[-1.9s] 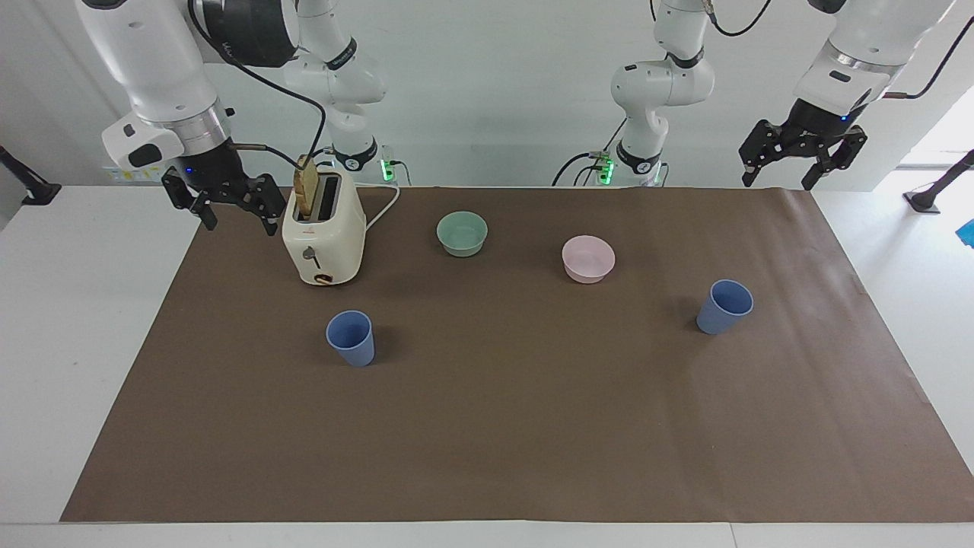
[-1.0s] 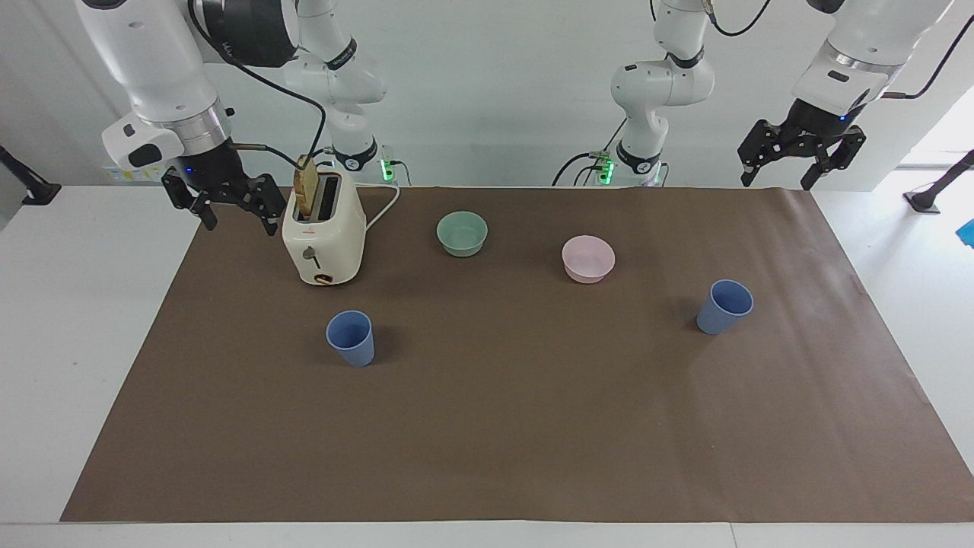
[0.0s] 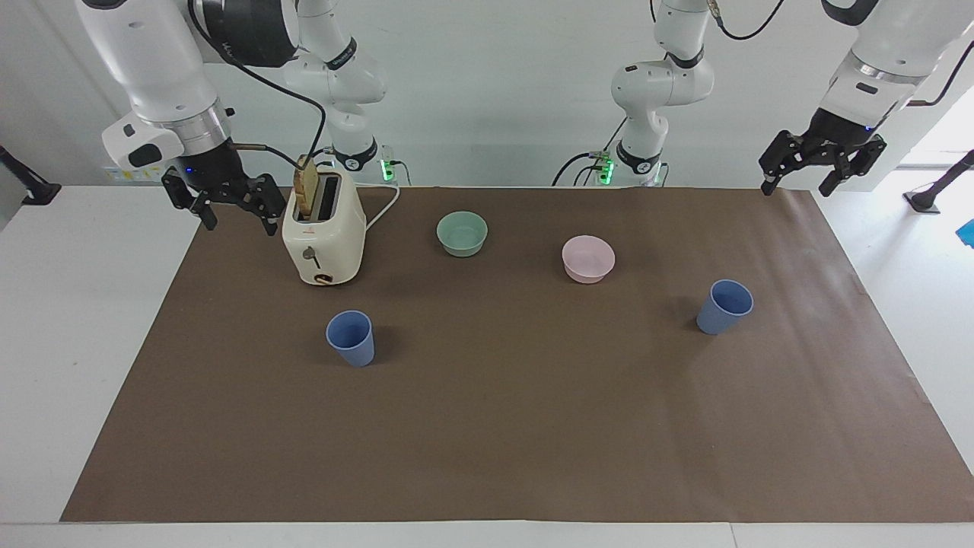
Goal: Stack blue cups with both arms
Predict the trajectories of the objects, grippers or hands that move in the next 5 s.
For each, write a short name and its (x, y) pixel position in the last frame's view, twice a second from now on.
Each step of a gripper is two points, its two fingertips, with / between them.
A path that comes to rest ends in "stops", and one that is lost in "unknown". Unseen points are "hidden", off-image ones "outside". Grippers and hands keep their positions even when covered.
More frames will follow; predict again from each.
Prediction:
robot's left gripper: (770, 192)/(824, 192) (774, 222)/(825, 221) (786, 242)/(834, 240) (786, 254)/(832, 251) (784, 256)/(830, 254) (779, 261)/(823, 259) (763, 279)/(805, 276) (745, 293)/(783, 289) (736, 297)/(762, 292) (742, 298)/(743, 298) (757, 296)/(759, 295)

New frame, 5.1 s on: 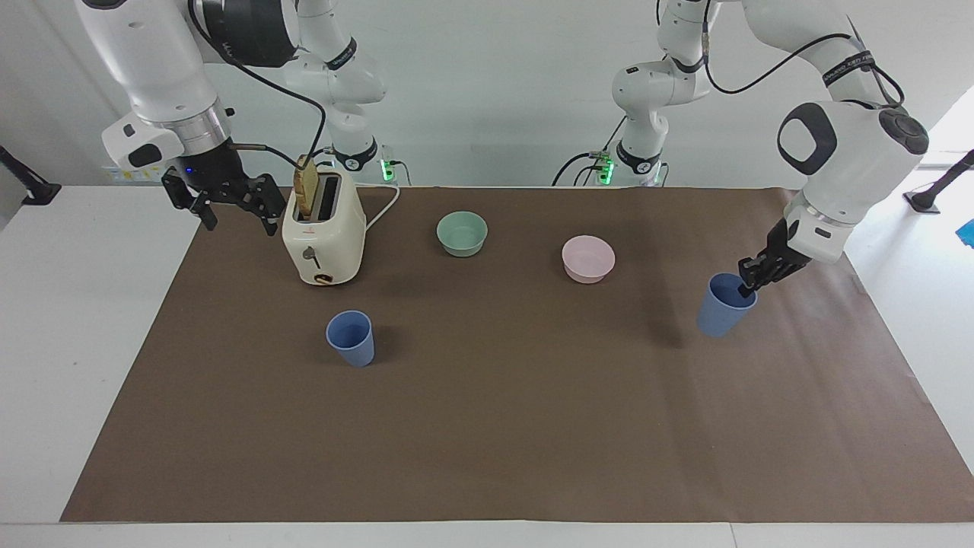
blue cup: (726, 304) (643, 300) (572, 305) (537, 312) (530, 317) stops
robot's left gripper: (747, 294)/(749, 294) (659, 288)/(661, 287) (582, 296)/(584, 295) (553, 304)/(555, 304) (545, 309)/(547, 308) (546, 312)/(550, 311) (540, 313)/(565, 307) (570, 290)/(611, 279) (627, 268)/(670, 258) (687, 250)/(734, 245) (737, 232)/(788, 233)
robot's right gripper: (215, 226)/(271, 231) (215, 226)/(271, 231) (215, 226)/(271, 231) (215, 226)/(271, 231) (216, 226)/(273, 231) (216, 226)/(272, 231) (230, 243)/(284, 247) (276, 303)/(326, 304) (294, 317)/(341, 314) (302, 337)/(347, 333) (316, 347)/(342, 342)

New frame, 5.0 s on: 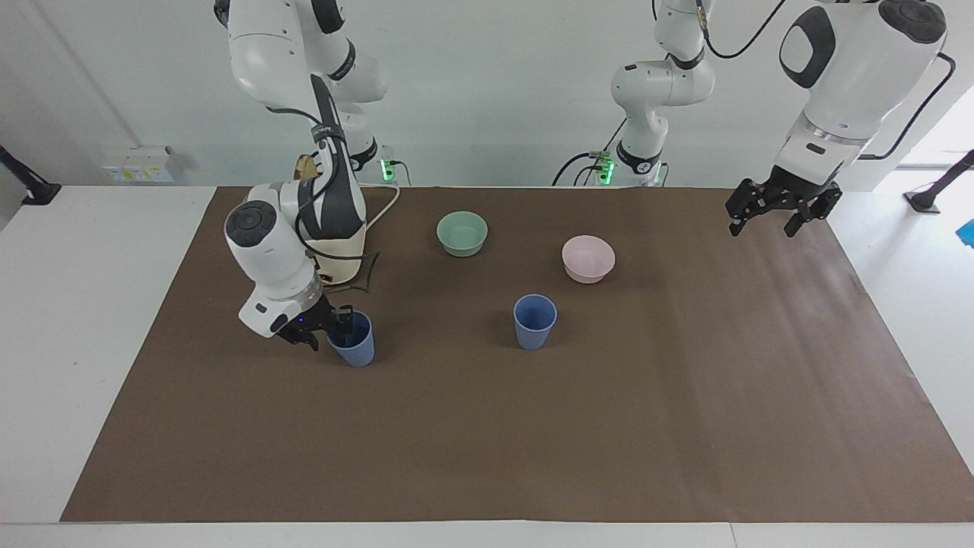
blue cup: (352, 338) (348, 341) (389, 317) (471, 287) (518, 273) (535, 281) (532, 288) (530, 294) (527, 304) (533, 315) (535, 317)
robot's left gripper: (737, 233)/(788, 233) (751, 200)/(805, 201) (748, 200)/(802, 201) (749, 200)/(803, 201) (746, 197)/(801, 199) (746, 200)/(800, 202) (747, 209)/(801, 210) stops
robot's right gripper: (316, 347)/(343, 342) (329, 347)/(330, 346) (368, 322)/(370, 322) (459, 288)/(461, 287) (497, 276)/(500, 275) (517, 289)/(519, 288) (512, 294)/(514, 294) (511, 300)/(513, 299) (507, 310)/(509, 309) (507, 318)/(512, 317) (490, 319)/(529, 311)

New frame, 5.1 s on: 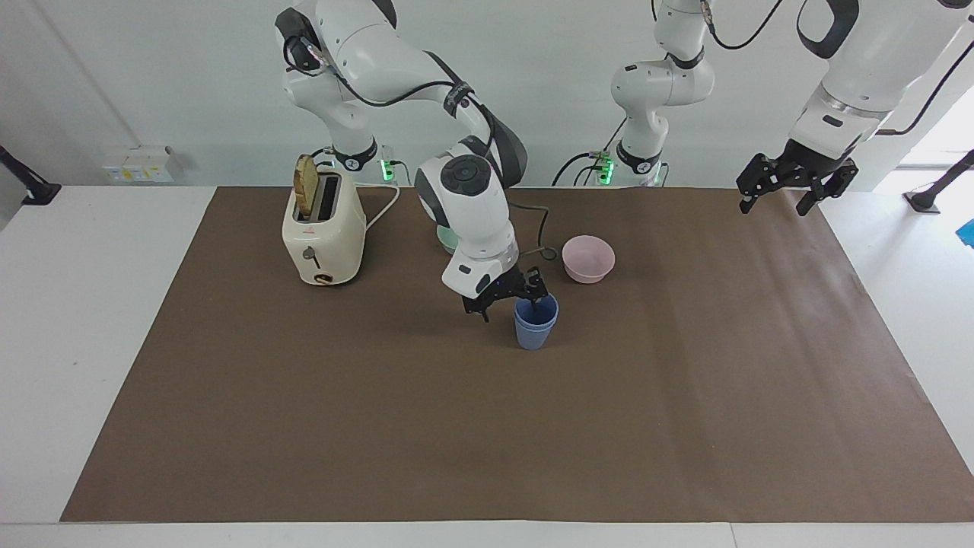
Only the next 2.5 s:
robot's right gripper: (489, 319)/(531, 310) (469, 304)/(516, 295) (354, 282)/(405, 278) (277, 266)/(331, 266) (248, 238)/(305, 240) (239, 233)/(296, 237)

